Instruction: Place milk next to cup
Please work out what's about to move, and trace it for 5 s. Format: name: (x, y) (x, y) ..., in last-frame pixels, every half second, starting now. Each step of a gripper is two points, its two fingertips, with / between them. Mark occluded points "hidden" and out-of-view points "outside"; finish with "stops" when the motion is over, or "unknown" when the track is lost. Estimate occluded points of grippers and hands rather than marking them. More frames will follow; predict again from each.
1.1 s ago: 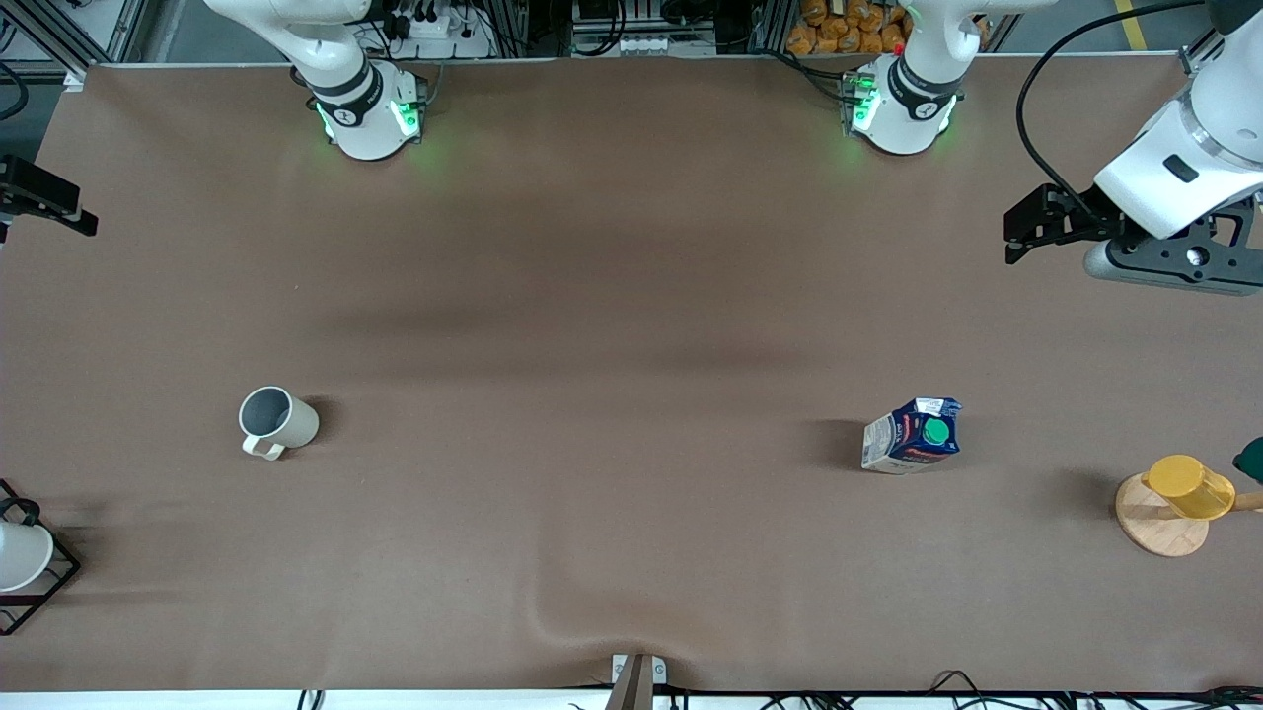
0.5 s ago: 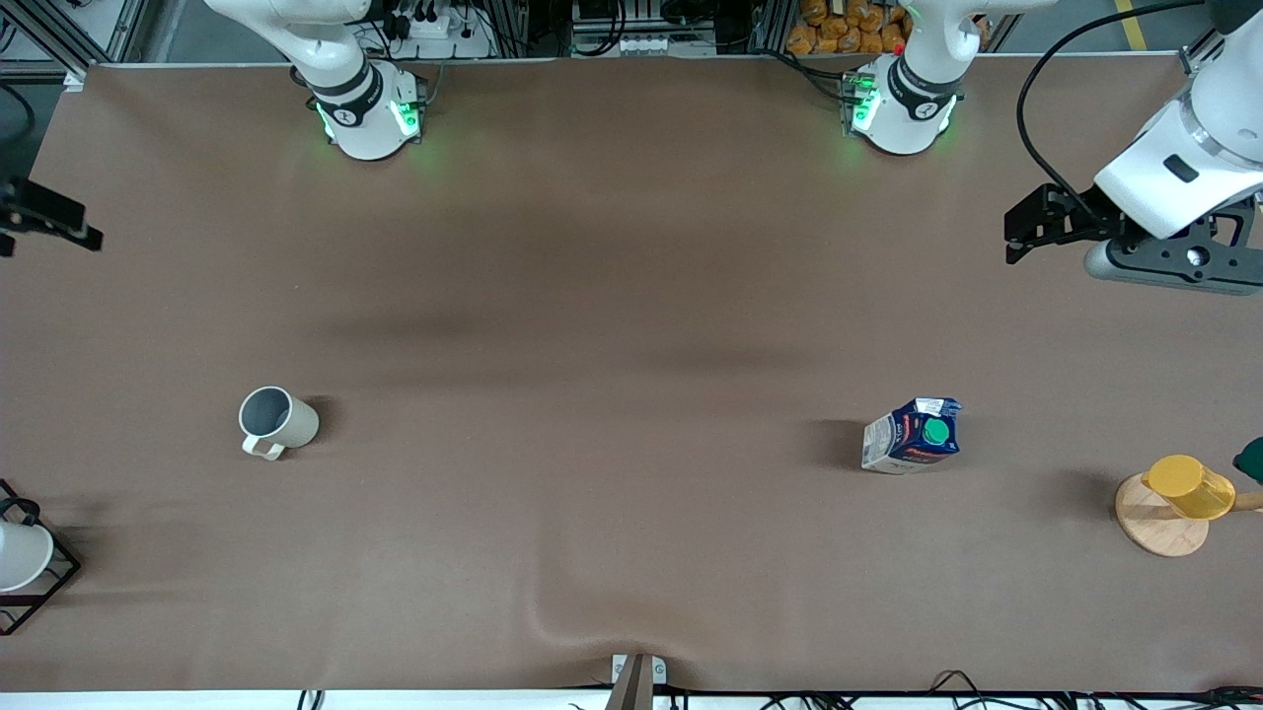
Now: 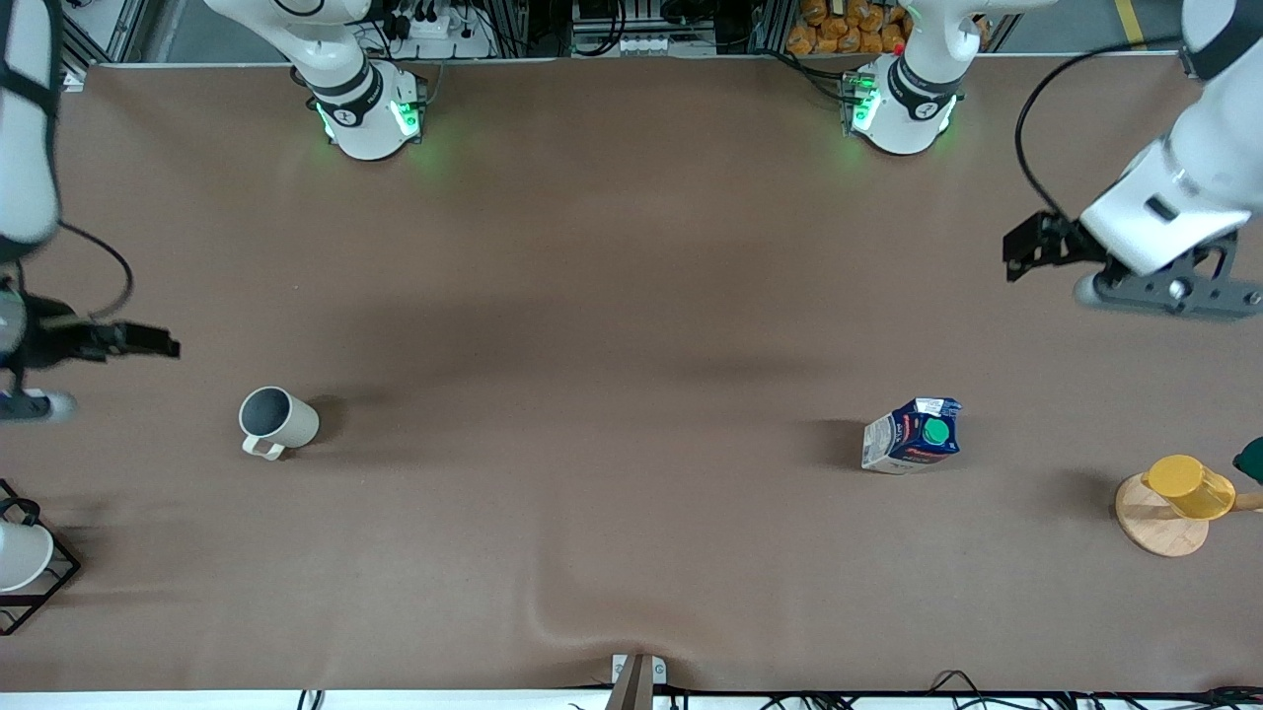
white mug with grey inside: (278, 420) (278, 420) (278, 420) (294, 418) (348, 412) (402, 406) (503, 400) (586, 402) (598, 408) stops
blue and white milk carton: (912, 436) (912, 436) (912, 436) (912, 436) (912, 436) (912, 436) (910, 441) (924, 449) (925, 442) (872, 402) (783, 346)
robot's left gripper: (1013, 275)/(1099, 284) (977, 378)/(1054, 388) (943, 424)/(1013, 434) (920, 426)/(986, 437) (896, 424)/(958, 436) (889, 426)/(944, 436) (911, 435)/(940, 440) (935, 440)/(958, 443) (936, 429)/(961, 433) (880, 391)/(905, 393) (768, 323)/(793, 323)
robot's right gripper: (104, 350)/(173, 346) (160, 398)/(220, 395) (199, 412)/(251, 407) (244, 416)/(263, 414) (260, 411)/(261, 412) (359, 397)/(361, 398) (483, 382)/(485, 384) (573, 386)/(575, 387) (580, 388)/(591, 397) (480, 379)/(526, 413) (265, 415)/(323, 431)

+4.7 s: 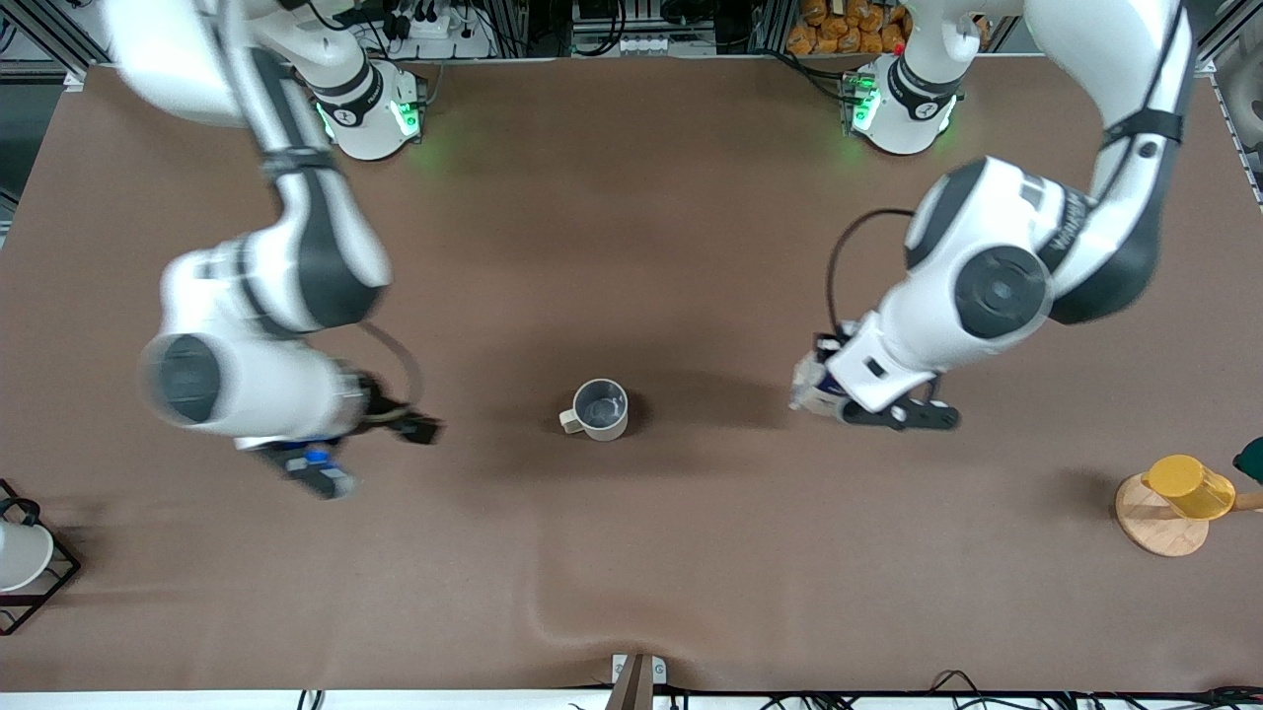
blue and white milk carton: (835, 377) (736, 319) (640, 267) (620, 319) (615, 327) (610, 334) stops
robot's left gripper: (832, 358)/(857, 360) (705, 284)/(729, 282) (626, 247)/(648, 245) (607, 302)/(628, 298) (604, 321)/(625, 318) (600, 325)/(621, 323) (582, 324)/(629, 320) (587, 310)/(650, 305) (759, 374)/(827, 353) (959, 344)/(1034, 326) (1048, 234)/(1135, 235)
robot's right gripper: (376, 395)/(429, 425) (191, 425)/(249, 431) (83, 396)/(145, 392) (78, 295)/(144, 294) (103, 276)/(173, 278) (95, 275)/(166, 277) (69, 270)/(145, 274) stops

